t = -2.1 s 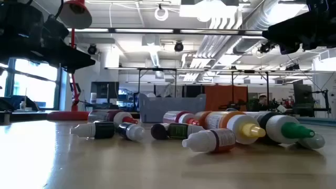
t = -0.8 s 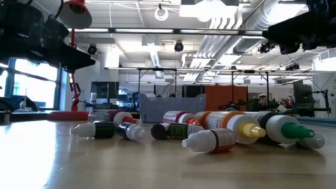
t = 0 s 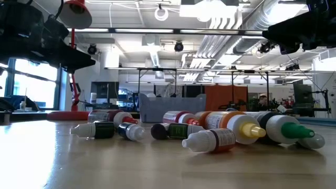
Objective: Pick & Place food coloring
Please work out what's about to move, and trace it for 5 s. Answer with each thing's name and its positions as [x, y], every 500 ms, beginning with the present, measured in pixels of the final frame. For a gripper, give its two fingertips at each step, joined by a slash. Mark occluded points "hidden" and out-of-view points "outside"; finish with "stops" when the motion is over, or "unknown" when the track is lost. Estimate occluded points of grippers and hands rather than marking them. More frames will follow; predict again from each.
robot's left gripper: [96, 64]/[91, 60] [96, 64]/[91, 60] [96, 64]/[91, 60] [96, 64]/[91, 60] [96, 65]/[92, 60] [101, 27]/[97, 20] [122, 28]/[116, 22] [121, 66]/[108, 60] [127, 89]/[115, 87] [134, 109]/[120, 109] [129, 116]/[115, 117]
robot's right gripper: [268, 30]/[263, 33] [268, 30]/[263, 33] [268, 30]/[263, 33] [268, 30]/[263, 33] [268, 30]/[263, 33] [268, 30]/[263, 33] [269, 28]/[264, 29] [271, 19]/[265, 23] [271, 18]/[265, 21] stops

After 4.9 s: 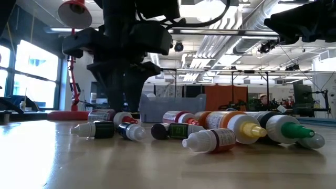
dark purple bottle with red cap: [111, 119] [102, 118] [97, 118] [92, 118] [113, 95] [150, 61] [176, 57] [181, 76] [181, 82] [182, 88] [187, 95]
robot's left gripper: [133, 113]/[118, 113] [123, 130]/[107, 132] [113, 127]/[97, 128] [109, 126]/[98, 127] [143, 97]/[137, 98] [158, 51]/[156, 52] [192, 46]/[194, 45] [188, 75]/[192, 74] [187, 81]/[192, 80] [179, 80]/[184, 79] [193, 93]/[199, 92]

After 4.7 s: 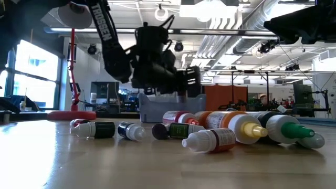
dark purple bottle with red cap: [182, 91] [190, 97] [195, 102] stops
robot's left gripper: [182, 86]/[187, 85] [194, 93]/[199, 93] [192, 95]/[200, 95] [193, 90]/[202, 91] [187, 67]/[195, 72] outside/[199, 2] outside outside [129, 52]/[112, 45] [173, 79]/[158, 81] [194, 81]/[179, 84]
robot's right gripper: [270, 21]/[265, 23] [270, 22]/[265, 23] [270, 22]/[265, 24] [270, 22]/[265, 23] [270, 22]/[265, 23] [271, 21]/[265, 23] [277, 13]/[269, 19] [273, 16]/[267, 21] [272, 20]/[266, 24] stops

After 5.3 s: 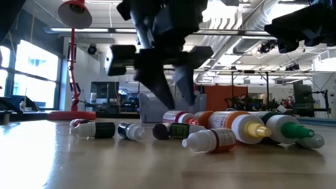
pink bottle with red cap: [180, 119] [179, 119] [179, 119] [178, 119] [176, 119] [172, 119] [171, 119] [170, 119] [165, 119] stops
robot's left gripper: [194, 105]/[177, 110] [191, 117]/[175, 123] [192, 114]/[176, 119] [201, 113]/[187, 118] [200, 117]/[186, 123] [195, 127]/[181, 134] [191, 129]/[177, 135] [188, 129]/[173, 135] [181, 125]/[165, 130] stops

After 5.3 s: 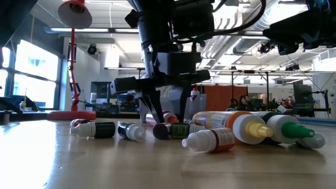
pink bottle with red cap: [161, 119] [171, 108] [159, 64] [161, 45] [181, 54] [188, 71] [195, 87] [198, 96] [198, 102] [199, 102] [202, 102]
amber food coloring bottle: [212, 120] [218, 121] stops
robot's left gripper: [177, 128]/[162, 132] [175, 125]/[167, 128] [171, 64]/[168, 67] [151, 32]/[151, 34] [196, 40]/[199, 40] [193, 60]/[196, 59] [197, 79]/[201, 78] [197, 89]/[201, 87] [195, 94]/[202, 93] [196, 94]/[202, 92] [202, 95]/[210, 93]

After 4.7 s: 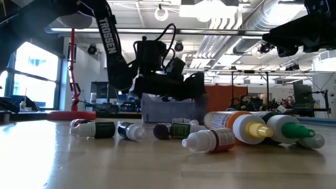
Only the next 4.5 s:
robot's left gripper: [199, 92]/[205, 90] [203, 95]/[211, 93] [205, 93]/[213, 92] [204, 90]/[213, 89] [203, 89]/[214, 89] [204, 50]/[218, 52] outside [175, 8]/outside [212, 48]/[191, 42] [234, 82]/[198, 89]

